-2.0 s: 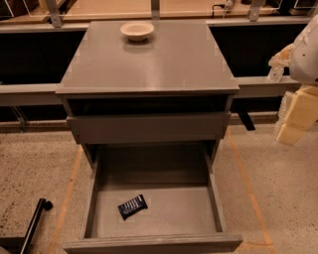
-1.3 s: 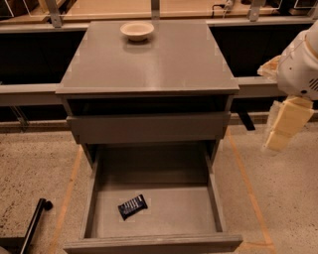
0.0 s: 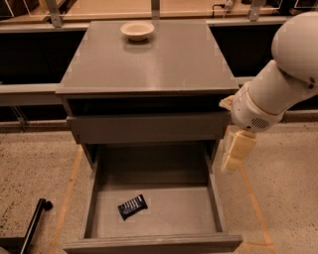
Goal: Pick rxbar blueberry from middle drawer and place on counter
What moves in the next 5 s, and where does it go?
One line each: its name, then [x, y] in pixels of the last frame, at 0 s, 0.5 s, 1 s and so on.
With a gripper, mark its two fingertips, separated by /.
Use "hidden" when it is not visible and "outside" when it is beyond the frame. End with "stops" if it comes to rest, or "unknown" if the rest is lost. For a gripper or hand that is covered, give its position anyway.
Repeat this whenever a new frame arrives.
robot gripper: [227, 171]/[220, 104] [205, 180]/[198, 119] [185, 184]/[181, 130] [170, 187]/[168, 138] [162, 191]/[160, 145] [159, 196]/[155, 153] [157, 198]/[153, 158] [151, 202]/[146, 163] [142, 208]/[138, 169] [136, 215]/[132, 176] [132, 221]/[130, 182]

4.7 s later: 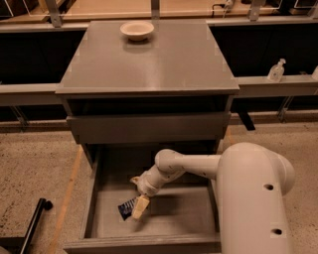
dark blue rxbar snack bar: [133, 207] [132, 206] [133, 205] [134, 203] stops
robot gripper: [135, 218]/[131, 180] [131, 222]/[130, 183] [128, 217]/[129, 185] [127, 210]/[128, 187] [126, 205]/[128, 188] [126, 205]/[127, 189] stops

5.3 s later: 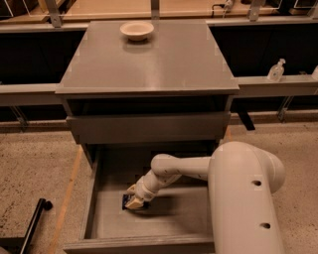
dark blue rxbar snack bar: [135, 201] [135, 201] [135, 202] [135, 202] [135, 200] [135, 200] [135, 203] [136, 213] [132, 215] [122, 215] [115, 213]
robot gripper: [126, 206]/[127, 191] [126, 206]/[127, 191] [126, 210]/[127, 192] [129, 217]/[127, 191] [134, 225]/[129, 187] [133, 226]/[130, 187] [130, 220]/[128, 191] [128, 220]/[127, 203] [123, 211]/[122, 206] [113, 211]/[112, 206] [105, 210]/[104, 205]

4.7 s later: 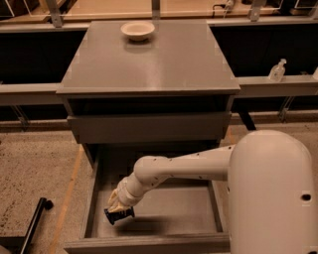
dark blue rxbar snack bar: [119, 214] [113, 213] [111, 197] [112, 173] [112, 165] [113, 157] [122, 132] [135, 104] [149, 78] [162, 60] [169, 48]
robot gripper: [110, 211]/[109, 205] [102, 209]/[101, 204] [99, 193]/[98, 188] [98, 170]/[96, 165] [97, 161]/[95, 157] [98, 154]/[96, 149] [108, 129]/[106, 124] [122, 100]/[121, 95] [136, 73]/[136, 68] [151, 54]/[150, 49] [158, 41]/[158, 37]

